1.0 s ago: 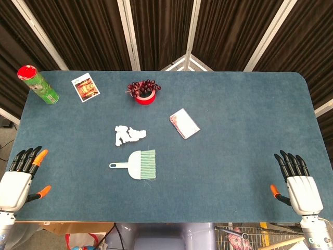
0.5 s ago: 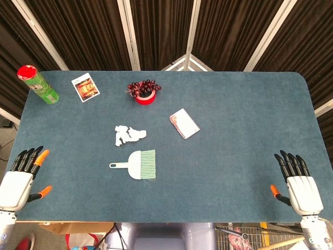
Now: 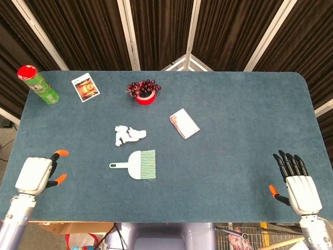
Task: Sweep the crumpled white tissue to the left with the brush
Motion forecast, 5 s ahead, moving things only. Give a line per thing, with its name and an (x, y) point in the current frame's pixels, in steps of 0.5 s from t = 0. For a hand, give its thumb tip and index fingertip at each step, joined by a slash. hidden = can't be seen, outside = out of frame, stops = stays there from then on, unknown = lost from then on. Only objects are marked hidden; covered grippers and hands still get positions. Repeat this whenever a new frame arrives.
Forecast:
pale green hand brush: (137, 165) (137, 165) (137, 165) (137, 165) (138, 162) (141, 149) (135, 136) (92, 127) (94, 121) (129, 130) (121, 132)
large crumpled white tissue: (126, 137) (126, 137) (126, 137) (126, 137) (126, 137) (126, 137) (124, 136) (110, 133) (105, 132) stops
medium crumpled white tissue: (122, 129) (122, 129) (122, 129) (122, 129) (122, 129) (122, 129) hidden (103, 119) (96, 114) (91, 111) (91, 111)
small crumpled white tissue: (140, 134) (140, 134) (140, 134) (140, 134) (140, 134) (140, 134) hidden (140, 135) (140, 135) hidden (128, 131)
left robot hand: (66, 175)/(68, 154) (93, 168)/(94, 156) (116, 168)/(117, 158) (120, 170)/(121, 161) (121, 165)/(122, 159) (124, 149)/(125, 143) (119, 137)/(120, 130) (75, 129)/(75, 122) (76, 124)/(76, 117) (112, 132)/(113, 125) (105, 132)/(106, 126)

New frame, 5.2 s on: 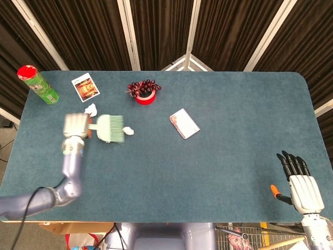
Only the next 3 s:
pale green hand brush: (106, 128) (88, 116) (129, 134) (92, 132) (65, 126) (77, 157) (89, 177)
small crumpled white tissue: (128, 131) (112, 132) (118, 141) (105, 136) (89, 136) (83, 139) (83, 139)
left robot hand: (90, 129)/(91, 123) (70, 119)/(69, 113) (112, 133)/(113, 127) (75, 134)/(75, 127) (45, 132)/(45, 125) (57, 164)/(57, 154) (64, 186)/(62, 159)

